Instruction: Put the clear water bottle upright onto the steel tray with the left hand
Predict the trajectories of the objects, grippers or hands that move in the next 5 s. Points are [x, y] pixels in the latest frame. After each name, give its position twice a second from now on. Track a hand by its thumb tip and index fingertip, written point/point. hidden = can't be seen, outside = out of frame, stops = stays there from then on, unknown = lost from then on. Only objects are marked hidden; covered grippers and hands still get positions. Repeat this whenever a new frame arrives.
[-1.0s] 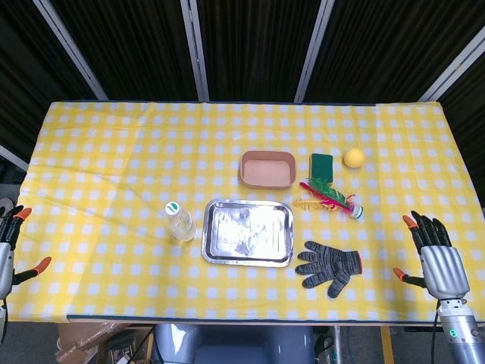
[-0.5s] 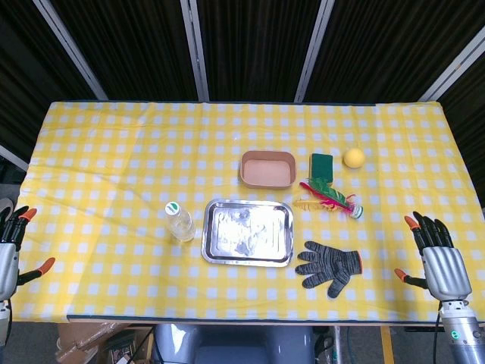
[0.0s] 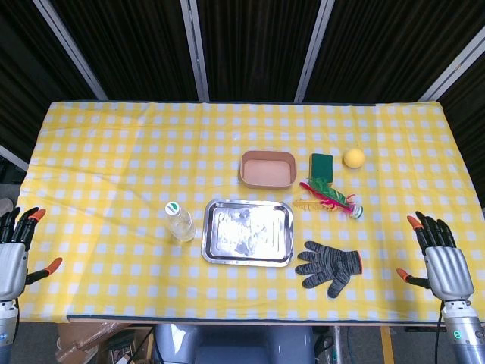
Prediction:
clear water bottle: [180, 223] [180, 223] [180, 223] [180, 223] [182, 225] [182, 224] [200, 226] [188, 236] [161, 235] [174, 232] [185, 224]
left robot hand: [61, 259]/[45, 210] [113, 250]/[98, 202] [157, 251]/[149, 206] [183, 246]/[175, 201] [192, 234]/[193, 214] [193, 234]/[194, 215] [212, 238]/[215, 215] [205, 250]/[212, 220] [175, 246]/[178, 225] [186, 243]/[190, 222] [200, 239]/[206, 212]

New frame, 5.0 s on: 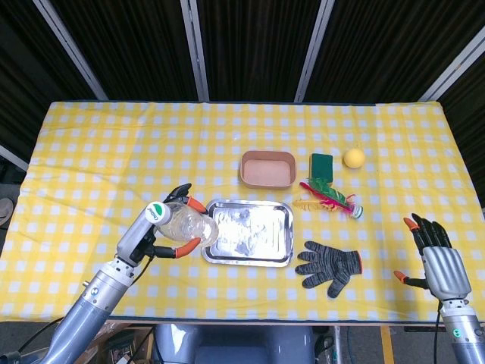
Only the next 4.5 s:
clear water bottle: [185, 224] [164, 227] [185, 229] [214, 231] [137, 219] [151, 215] [211, 207] [238, 221] [240, 229] [240, 229]
left robot hand: [200, 239]/[206, 212] [179, 239]/[182, 219] [198, 238]/[201, 219] [227, 241]/[230, 220] [152, 228]/[154, 207] [165, 224]/[167, 204] [224, 218]/[224, 198] [249, 233]/[244, 209] [252, 247]/[251, 208] [224, 253]/[223, 203]

